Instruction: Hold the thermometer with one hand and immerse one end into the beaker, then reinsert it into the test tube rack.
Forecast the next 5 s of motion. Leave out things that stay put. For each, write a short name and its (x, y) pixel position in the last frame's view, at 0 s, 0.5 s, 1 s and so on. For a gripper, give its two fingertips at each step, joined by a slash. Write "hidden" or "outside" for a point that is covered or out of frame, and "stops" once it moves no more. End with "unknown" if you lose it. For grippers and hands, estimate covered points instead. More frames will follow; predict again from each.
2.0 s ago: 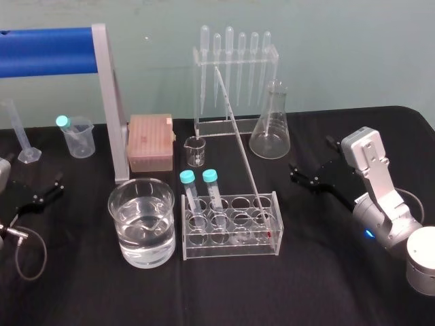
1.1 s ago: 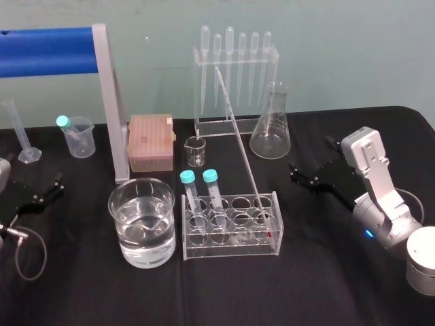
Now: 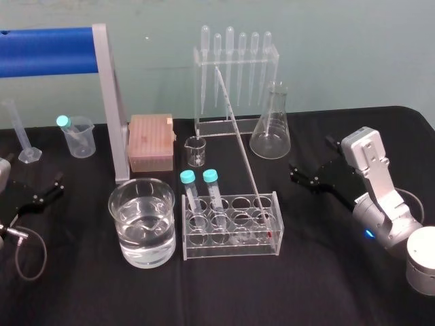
glass thermometer with red tip: (243, 151) (243, 151) (243, 151) (243, 151) (243, 151) (243, 151) (243, 151) (243, 151) (243, 151) (245, 142) (248, 126)
robot's right gripper: (290, 160)/(325, 139) (303, 106)/(343, 91) (249, 75)/(289, 58) (217, 90)/(255, 75) (207, 109)/(243, 95) (205, 114)/(241, 99) (205, 116)/(240, 102) (206, 115)/(238, 102) (214, 111)/(230, 105) (223, 110)/(226, 109) (225, 108)/(228, 107)

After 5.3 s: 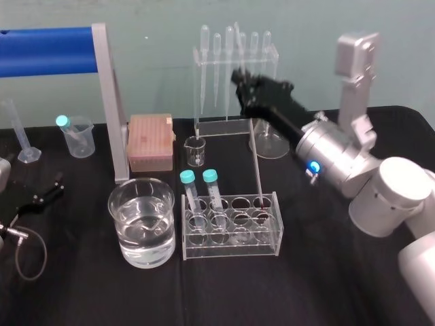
glass thermometer with red tip: (249, 116) (233, 60) (184, 57) (144, 78) (135, 107) (131, 126) (127, 144) (126, 149) stops
robot's right gripper: (234, 74)/(237, 73) outside outside (124, 28)/(126, 26) (113, 69)/(115, 67) (105, 94)/(107, 92) (101, 106)/(103, 104) (100, 111)/(102, 109) stops

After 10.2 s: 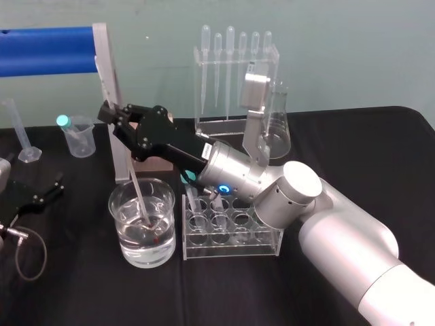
glass thermometer with red tip: (126, 149) (148, 87) (216, 48) (272, 70) (280, 101) (274, 118) (267, 132) (267, 140) (266, 147) stops
robot's right gripper: (100, 109)/(101, 106) (118, 42)/(119, 39) outside (279, 33)/(282, 31) (274, 64)/(276, 62) (266, 79)/(269, 77) (258, 95)/(260, 93) (258, 106)/(260, 105) (258, 108)/(260, 107) (257, 108)/(260, 106) (249, 109)/(263, 100)

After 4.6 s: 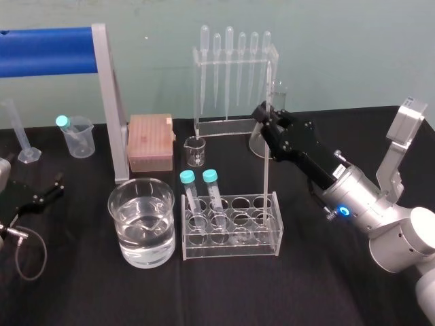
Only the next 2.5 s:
glass thermometer with red tip: (266, 147) (265, 145) (252, 151) stops
robot's right gripper: (256, 108)/(260, 105) (248, 110)/(264, 99) (243, 114)/(269, 97) (248, 111)/(276, 93) (305, 107)/(347, 93) (305, 140)/(344, 129)

